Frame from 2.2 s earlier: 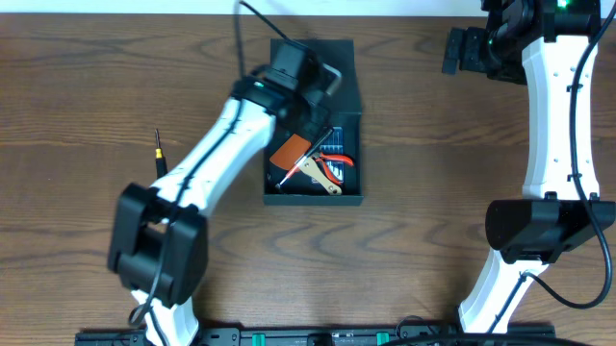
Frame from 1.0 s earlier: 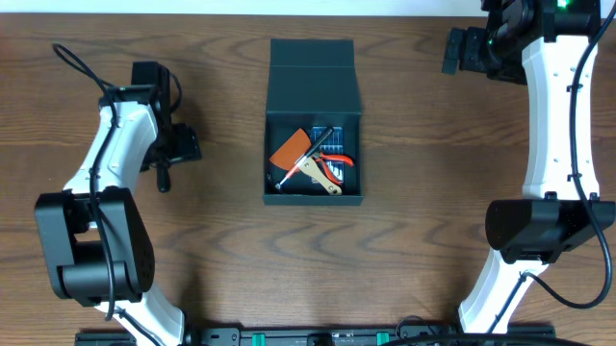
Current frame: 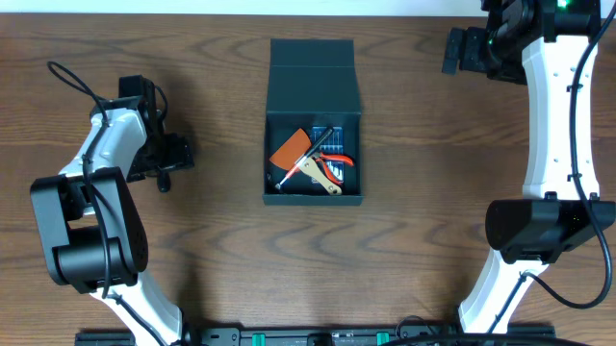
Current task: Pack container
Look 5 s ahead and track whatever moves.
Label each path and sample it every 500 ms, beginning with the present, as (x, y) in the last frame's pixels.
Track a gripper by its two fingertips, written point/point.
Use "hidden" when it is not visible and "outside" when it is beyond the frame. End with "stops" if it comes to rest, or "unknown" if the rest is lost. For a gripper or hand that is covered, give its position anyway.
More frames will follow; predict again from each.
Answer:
black and yellow screwdriver: (161, 161) (161, 161) (161, 161) (161, 161) (162, 161) (164, 161) (165, 161) (165, 161) (165, 161) (163, 158) (156, 146)
robot's left gripper: (147, 174)/(185, 167) (155, 180)/(193, 175) (156, 180)/(192, 175) (160, 180)/(181, 177) (161, 180)/(179, 177) (164, 179)/(176, 177) (166, 179)/(173, 178) (167, 179)/(173, 178) (167, 179)/(173, 179) (166, 178)/(172, 177) (159, 164)/(164, 163)

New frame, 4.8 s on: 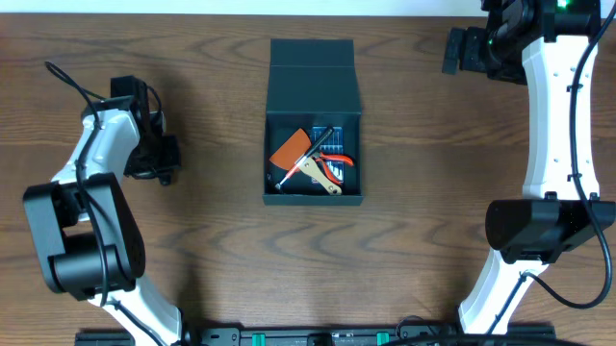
black and yellow screwdriver: (161, 155) (154, 142) hidden hidden hidden hidden hidden hidden hidden hidden (285, 157)
robot's left gripper: (163, 172)/(169, 171) (156, 146)/(162, 146) (211, 136)/(217, 137) (265, 138)/(270, 140) (282, 150)/(287, 153) (294, 167)/(299, 170) (293, 167)/(297, 170) (292, 168)/(296, 171) (289, 171)/(298, 177) (289, 160)/(305, 172) (280, 99)/(326, 126)

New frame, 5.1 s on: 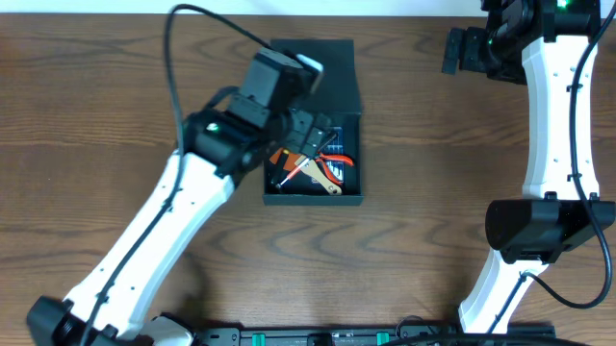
robot's left gripper: (271, 96)/(318, 122) (239, 93)/(241, 93) (219, 93)/(220, 93) (236, 108)/(236, 108) (236, 111)/(237, 111) (246, 118)/(247, 118) (254, 124)/(254, 123) (253, 114)/(253, 114) (256, 116)/(257, 116) (264, 117)/(264, 117) (266, 118)/(267, 117)
robot's right gripper: (445, 63)/(498, 72) (459, 49)/(463, 49) (414, 84)/(414, 84) (402, 87)/(402, 87) (398, 104)/(398, 104) (399, 116)/(399, 116) (385, 124)/(385, 124) (380, 112)/(380, 112) (371, 108)/(371, 108) (368, 113)/(368, 113) (360, 125)/(360, 125)

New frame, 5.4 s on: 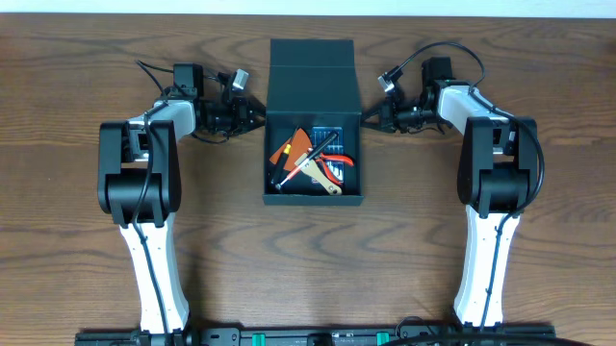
dark box with hinged lid: (313, 123) (313, 123) (313, 123) (314, 115) (315, 101) (316, 97) (315, 122) (314, 148) (314, 158) stops
robot's left gripper: (272, 117)/(273, 117) (273, 117)/(273, 117) (274, 111)/(274, 111) (274, 94)/(274, 93) (276, 90)/(276, 90) (277, 87)/(277, 87) (273, 60)/(273, 60) (283, 102)/(283, 102) (280, 108)/(282, 107) (238, 91)/(256, 88) (261, 117)/(262, 117)
robot's right gripper: (357, 121)/(357, 121) (358, 115)/(358, 115) (355, 103)/(355, 103) (354, 94)/(354, 94) (354, 76)/(354, 76) (350, 62)/(350, 62) (344, 69)/(344, 69) (355, 89)/(355, 89) (346, 100)/(353, 99) (356, 93)/(381, 92) (384, 77)/(415, 75)

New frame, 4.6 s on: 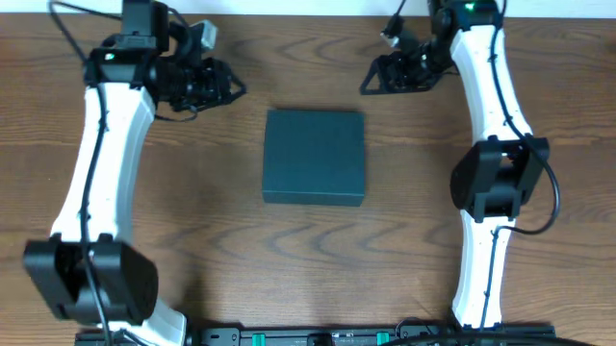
robot's left gripper: (226, 94)/(240, 91) (274, 123)/(275, 123) (304, 152)/(305, 152) (304, 156)/(305, 156) (294, 149)/(299, 150) (204, 115)/(234, 111) (168, 117)/(215, 108) (165, 116)/(213, 110) stops
robot's right gripper: (366, 89)/(394, 88) (384, 77)/(417, 75) (386, 81)/(421, 79) (386, 83)/(425, 81) (394, 84)/(437, 82) (424, 82)/(470, 83) (433, 83)/(480, 83) (433, 83)/(481, 83) (433, 83)/(481, 83) (433, 82)/(481, 82) (493, 45)/(565, 43)

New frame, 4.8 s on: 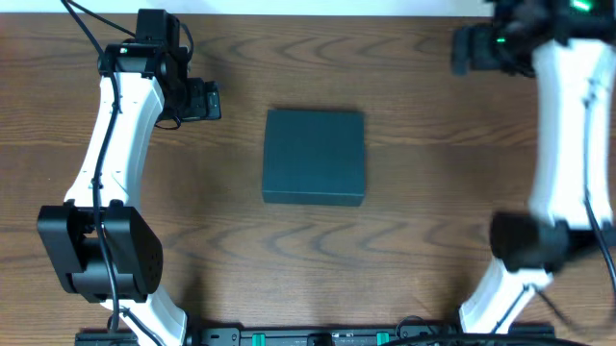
robot's right gripper: (459, 54)/(517, 54) (529, 52)/outside (519, 111)/(614, 104) (458, 172)/(518, 171) (443, 182)/(495, 183) (441, 184)/(491, 185) (432, 191)/(480, 192) (428, 194)/(480, 190) stops

